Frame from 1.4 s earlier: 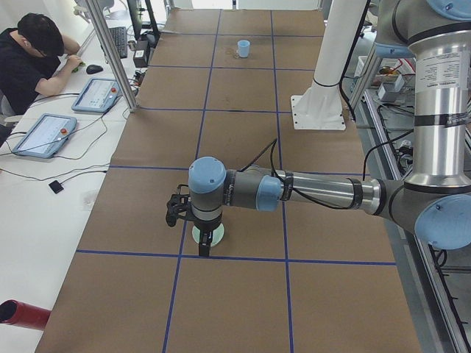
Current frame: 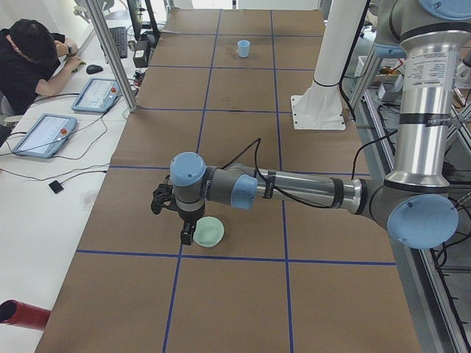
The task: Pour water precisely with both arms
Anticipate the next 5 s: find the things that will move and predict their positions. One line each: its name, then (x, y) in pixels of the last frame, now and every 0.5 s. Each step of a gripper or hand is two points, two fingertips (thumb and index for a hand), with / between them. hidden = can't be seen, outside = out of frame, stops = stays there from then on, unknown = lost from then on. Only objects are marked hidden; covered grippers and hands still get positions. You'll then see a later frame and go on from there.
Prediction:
pale green bowl: (208, 232) (208, 232) (208, 232) (208, 232) (208, 232) (196, 218) (192, 176) (191, 128) (195, 108) (202, 107) (210, 106)
robot's left gripper: (189, 241)/(197, 217) (185, 257)/(190, 233) (197, 254)/(201, 232) (206, 256)/(209, 234) (210, 248)/(211, 243) (201, 231)/(201, 230) (178, 185)/(178, 185) (190, 127)/(190, 126) (205, 113)/(205, 113) (213, 112)/(213, 112) (215, 111)/(215, 111)

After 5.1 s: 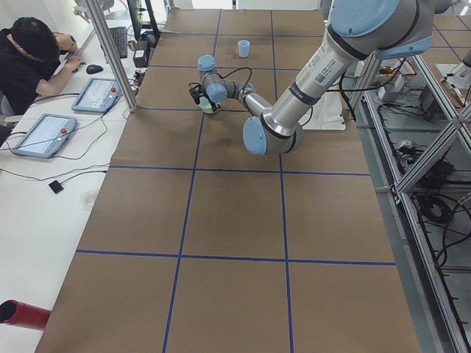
robot's left gripper: (215, 112)/(215, 111) (215, 111)/(210, 102) (205, 101)/(198, 87) (204, 107)/(196, 92) (205, 112)/(198, 97) (214, 131)/(209, 115) (216, 133)/(211, 117) stops
robot's right gripper: (235, 5)/(235, 0) (233, 4)/outside outside (230, 10)/(232, 2) (240, 19)/(244, 11) (246, 30)/(251, 22) (249, 41)/(253, 33) (249, 46)/(253, 38) (248, 49)/(251, 41) (248, 51)/(251, 43) (248, 54)/(250, 46)

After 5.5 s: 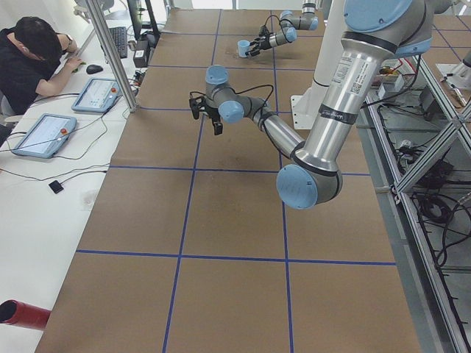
light blue cup: (244, 49) (243, 48) (243, 48) (241, 47) (238, 46) (236, 45) (228, 41) (227, 47) (226, 53) (225, 60) (225, 68)
robot's left gripper: (216, 135)/(212, 119) (217, 136)/(212, 120) (217, 137)/(212, 121) (217, 137)/(212, 121) (217, 136)/(212, 120) (217, 135)/(212, 120) (217, 135)/(213, 119) (217, 134)/(213, 118) (217, 135)/(213, 119) (218, 149)/(217, 132) (219, 156)/(219, 140)
robot's right gripper: (247, 54)/(249, 45) (244, 52)/(247, 43) (243, 53)/(246, 44) (240, 53)/(243, 44) (238, 52)/(241, 43) (232, 49)/(235, 42) (224, 45)/(226, 38) (217, 52)/(215, 44) (219, 58)/(215, 51) (228, 68)/(221, 62) (229, 76)/(222, 69)

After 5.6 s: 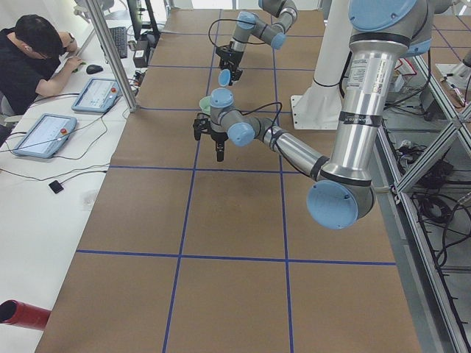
light blue cup: (225, 77) (219, 85) (216, 89) (214, 91) (215, 90) (214, 85) (211, 79) (209, 61) (209, 38) (212, 25) (217, 25)
robot's right gripper: (230, 86)/(223, 80) (225, 94)/(218, 87) (222, 97)/(214, 90) (222, 97)/(214, 91) (223, 91)/(214, 85) (222, 91)/(213, 85) (218, 89)/(209, 83) (213, 71)/(206, 64) (208, 46)/(206, 39) (206, 28)/(211, 22) (218, 28)/(223, 23)

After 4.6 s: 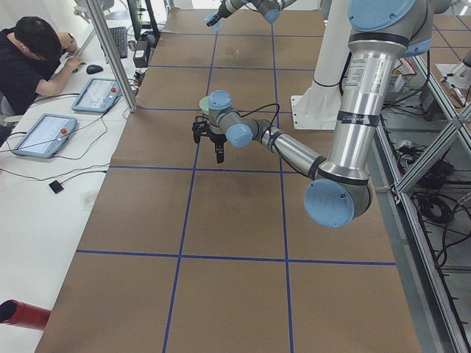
light blue cup: (213, 21) (218, 27) (223, 32) (228, 37) stops
human hand on the left: (60, 40)/(55, 33) (60, 40)/(55, 33) (60, 40)/(55, 34) (60, 40)/(55, 34) (60, 40)/(55, 34) (60, 40)/(55, 34) (59, 39)/(55, 32) (58, 36)/(54, 29) (54, 26)/(49, 18) (53, 19)/(47, 12) (55, 17)/(48, 10)
robot's left gripper: (219, 163)/(218, 146) (219, 163)/(218, 146) (219, 163)/(218, 147) (219, 162)/(218, 146) (219, 163)/(218, 147) (219, 164)/(218, 147) (219, 164)/(218, 148) (219, 163)/(218, 147) (218, 157)/(217, 141) (213, 123)/(210, 107) (210, 107)/(206, 93)
robot's right gripper: (210, 26)/(214, 20) (220, 32)/(225, 26) (224, 38)/(228, 33) (224, 39)/(228, 34) (224, 39)/(228, 34) (224, 39)/(229, 32) (224, 38)/(229, 32) (224, 36)/(229, 29) (224, 32)/(228, 24) (219, 24)/(222, 15) (212, 16)/(215, 8)

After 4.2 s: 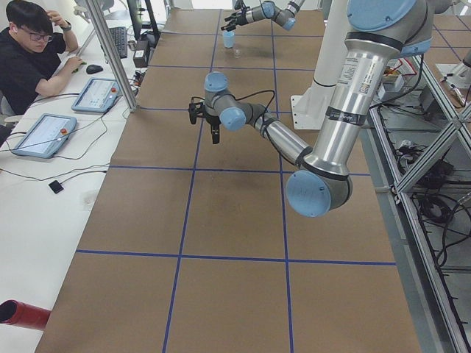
pale green bowl: (210, 106) (210, 106) (210, 106) (210, 106) (210, 106) (210, 106) (211, 108) (211, 117) (212, 125) (213, 143) (213, 188)
robot's left gripper: (215, 143)/(214, 127) (212, 111)/(208, 96) (210, 113)/(206, 99) (215, 119)/(212, 105) (218, 118)/(216, 106) (216, 117)/(215, 109) (213, 114)/(213, 114) (213, 105)/(213, 105) (213, 110)/(213, 110) (215, 155)/(215, 154) (215, 198)/(215, 197)
robot's right gripper: (222, 29)/(226, 21) (216, 21)/(219, 12) (211, 10)/(213, 2) outside outside outside outside outside outside outside outside

